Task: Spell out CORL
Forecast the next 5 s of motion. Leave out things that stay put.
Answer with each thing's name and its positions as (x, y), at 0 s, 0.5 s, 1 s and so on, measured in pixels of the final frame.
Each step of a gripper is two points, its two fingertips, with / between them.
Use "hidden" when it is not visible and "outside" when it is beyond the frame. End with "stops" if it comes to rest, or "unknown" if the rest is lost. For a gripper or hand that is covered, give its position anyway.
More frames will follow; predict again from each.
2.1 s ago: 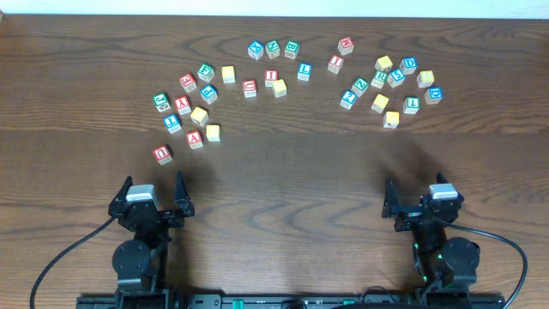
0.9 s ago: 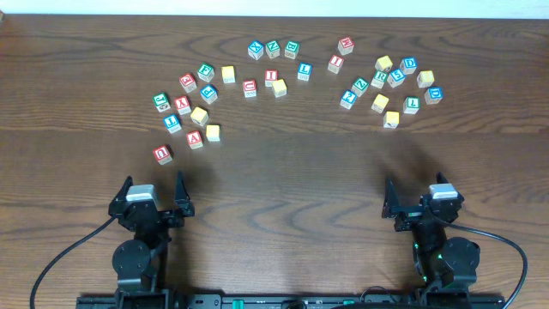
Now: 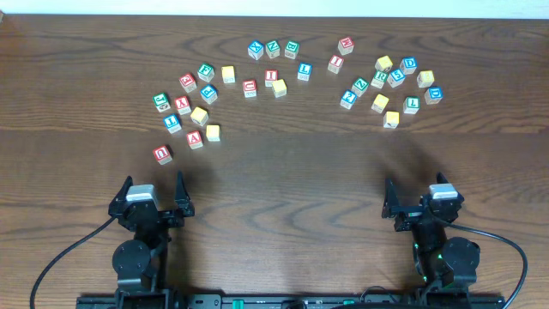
robot's left gripper: (133, 177)/(179, 173) (132, 178)/(178, 173) (132, 178)/(178, 173) (133, 177)/(179, 173) (130, 170)/(177, 166) (123, 128)/(174, 128) (139, 91)/(186, 92) (144, 94)/(190, 95) (151, 88)/(197, 89) (157, 83)/(202, 81) (188, 54)/(233, 53)
robot's right gripper: (389, 178)/(434, 173) (389, 178)/(434, 173) (389, 178)/(434, 173) (389, 178)/(434, 173) (389, 178)/(434, 173) (389, 178)/(434, 173) (389, 178)/(434, 173) (389, 177)/(435, 171) (399, 148)/(451, 139) (396, 87)/(445, 77) (391, 75)/(436, 66)

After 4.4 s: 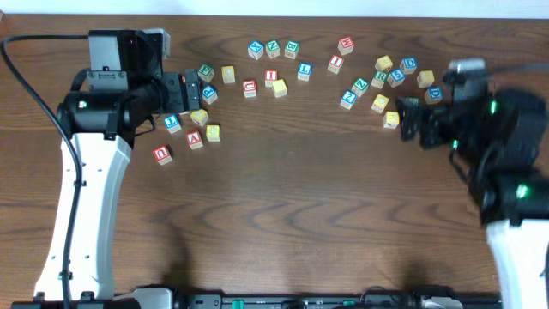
robot's left gripper: (156, 84)/(201, 83) (181, 61)/(227, 61) (202, 55)/(235, 51) (215, 68)/(243, 64) (219, 66)/(243, 62) (219, 64)/(241, 60) (221, 74)/(242, 71) (226, 71)/(238, 70) (226, 73)/(236, 71) (213, 57)/(225, 56) (243, 112)/(255, 113)
robot's right gripper: (397, 98)/(447, 88) (393, 73)/(438, 63) (387, 75)/(431, 67) (382, 77)/(425, 68) stops

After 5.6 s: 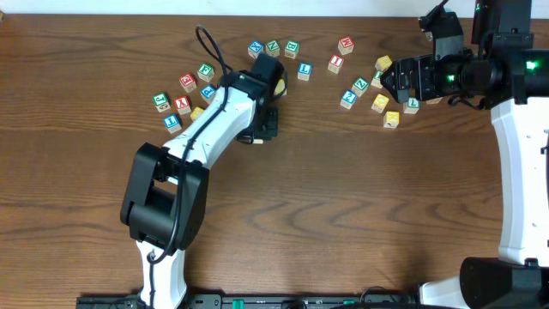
robot's left gripper: (252, 132)/(263, 132) (257, 140)/(267, 141) (260, 134)/(270, 135) (259, 131)/(271, 133) (257, 132)/(272, 134) (255, 128)/(275, 131) (212, 103)/(235, 102) (201, 122)/(221, 120) (203, 128)/(222, 127) (204, 129)/(223, 128) (212, 128)/(229, 127)

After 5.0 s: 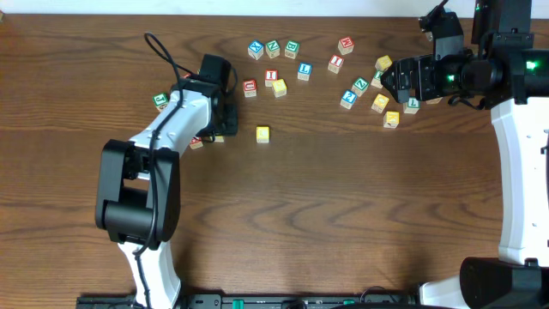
yellow O block: (218, 134) (220, 136) (220, 136) hidden hidden hidden hidden hidden (276, 131) stops
robot's left gripper: (212, 128)/(229, 127) (215, 133)/(227, 133) (215, 130)/(226, 130) (248, 109)/(259, 109) (283, 125)/(293, 126) (278, 131)/(288, 132) (278, 132)/(288, 133) (278, 129)/(291, 130) (270, 122)/(283, 123) (267, 107)/(281, 108) (235, 95)/(250, 94)

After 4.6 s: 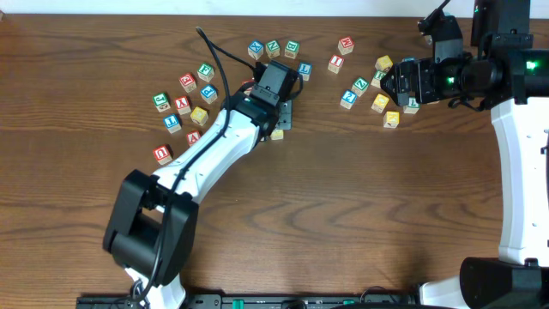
robot's left gripper: (264, 109)/(278, 110) (222, 94)/(241, 94) (180, 99)/(208, 96) (174, 99)/(214, 95) stops
robot's right gripper: (382, 82)/(425, 73) (382, 77)/(425, 70) (350, 80)/(390, 74) (328, 76)/(365, 73) (331, 75)/(368, 74) (360, 72)/(400, 77) (394, 68)/(437, 78) (391, 60)/(424, 68) (367, 74)/(391, 82) (368, 75)/(388, 84) (376, 71)/(395, 81)

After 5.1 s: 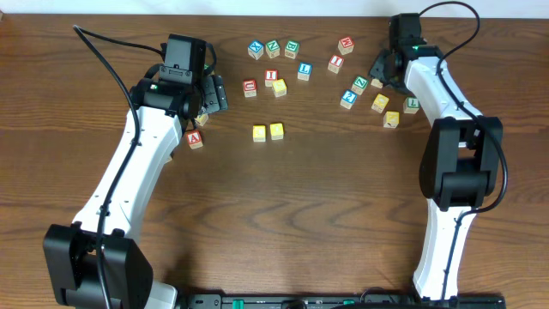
green R block: (378, 80) (378, 80) hidden hidden hidden (377, 85) (343, 107) hidden hidden (296, 131) (296, 131)
robot's right gripper: (378, 69)/(397, 80) (374, 68)/(392, 78) (371, 73)/(386, 82) (373, 74)/(384, 80) (377, 76)/(386, 80) (373, 83)/(381, 85) (339, 105)/(347, 106) (306, 122)/(315, 121) (290, 129)/(301, 127) (288, 128)/(301, 125) (280, 91)/(297, 88)

